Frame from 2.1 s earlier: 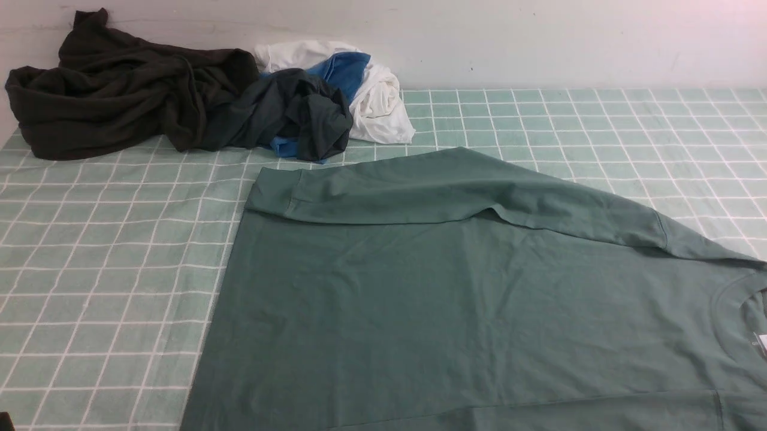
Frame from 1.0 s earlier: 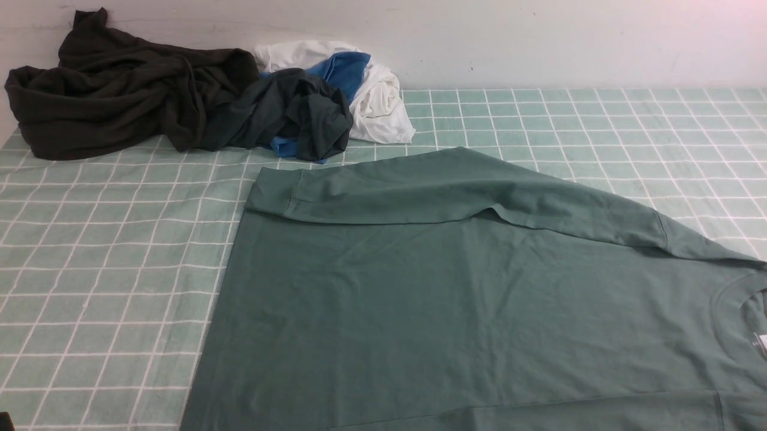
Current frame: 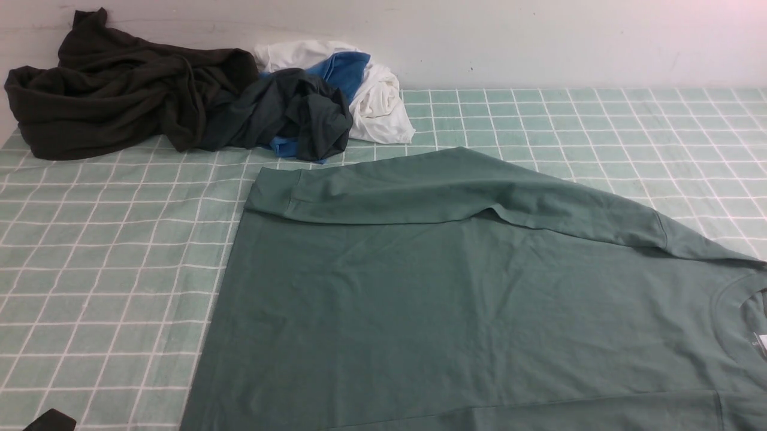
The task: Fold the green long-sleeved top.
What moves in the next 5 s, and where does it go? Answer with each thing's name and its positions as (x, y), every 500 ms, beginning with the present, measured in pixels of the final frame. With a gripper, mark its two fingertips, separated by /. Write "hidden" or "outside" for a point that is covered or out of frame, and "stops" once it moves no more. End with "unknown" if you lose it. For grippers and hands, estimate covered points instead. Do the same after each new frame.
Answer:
robot's left gripper: (64, 423)/(64, 422) (28, 380)/(28, 380) (100, 337)/(100, 337) outside outside (240, 404)/(240, 405) (242, 401)/(242, 401) (238, 404)/(238, 404) (275, 292)/(276, 292) (298, 263)/(300, 265) (263, 192)/(298, 211)
robot's right gripper: outside outside outside (710, 395)/(710, 395) (706, 380)/(706, 380) (749, 427)/(754, 426) (700, 405)/(753, 404) (714, 414)/(716, 413) outside outside outside

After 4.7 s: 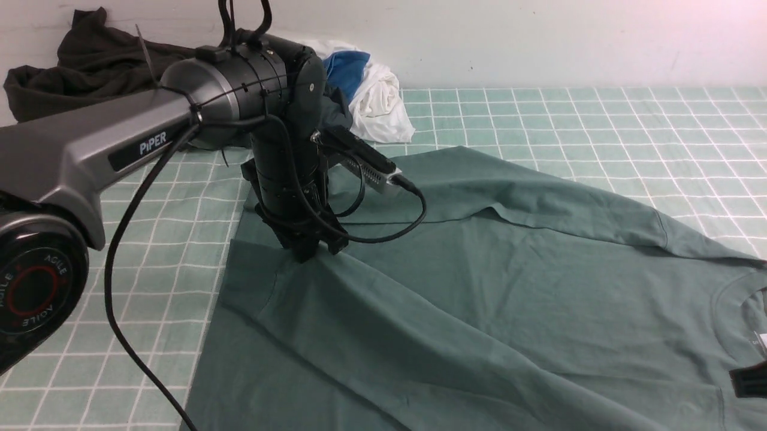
green long-sleeved top: (465, 308) (465, 308) (465, 307) (464, 307) (461, 309) (467, 321) (467, 321) (467, 321) (465, 323) stops
robot's left gripper: (301, 252)/(310, 261) (248, 180)/(285, 192) (271, 178)/(304, 184) (284, 153)/(286, 153) (246, 162)/(249, 163) (199, 354)/(238, 365) outside outside outside outside outside
robot's right gripper: outside outside (738, 255)/(738, 255) (734, 250)/(734, 250) (722, 258)/(722, 258) (730, 251)/(730, 251) (710, 381)/(710, 381) (709, 381)/(709, 381) (709, 381)/(709, 381) outside/(717, 427) outside

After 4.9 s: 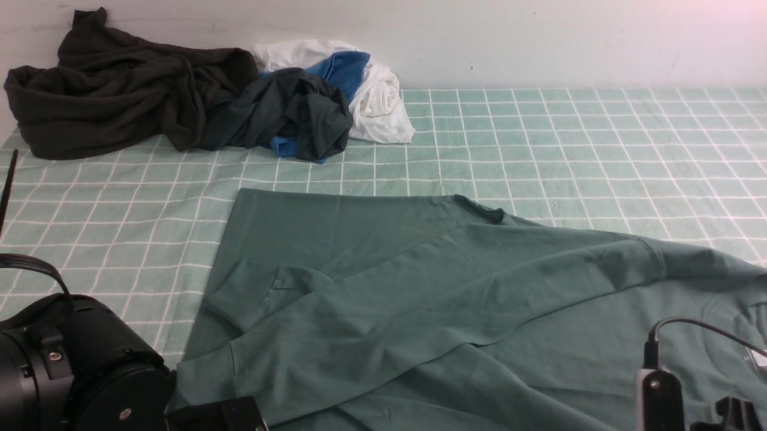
green long-sleeved top: (461, 327) (461, 327) (456, 323) (456, 285) (460, 236) (463, 249) (463, 249) (462, 249) (460, 245) (457, 230) (414, 245)
robot's left gripper: outside outside outside (177, 226)/(178, 228) (239, 144)/(240, 145) (215, 131)/(245, 147) (290, 193)/(293, 195) (306, 220)/(306, 220) (298, 224)/(298, 224) (196, 29)/(196, 29) outside
robot's right gripper: outside outside outside (674, 214)/(674, 212) (597, 160)/(598, 159) (600, 139)/(624, 125) (682, 201)/(712, 197) (737, 291)/outside (738, 296)/(746, 297) (681, 62)/(690, 60) (290, 201)/(297, 196)

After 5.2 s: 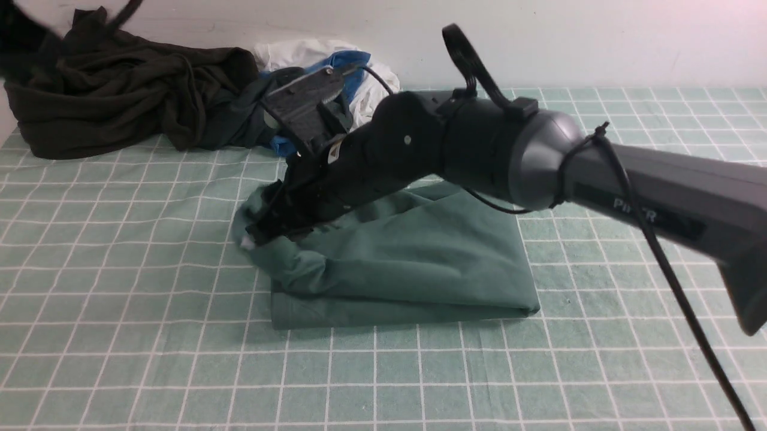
robot's left gripper: (25, 62)/(25, 62) outside outside outside outside outside outside outside outside (2, 392)/(2, 392) (2, 425)/(2, 425)
robot's right gripper: (264, 219)/(284, 206) (403, 123)/(419, 111) (577, 149)/(577, 149) (656, 206)/(656, 206) (689, 213)/(689, 213) outside outside stops

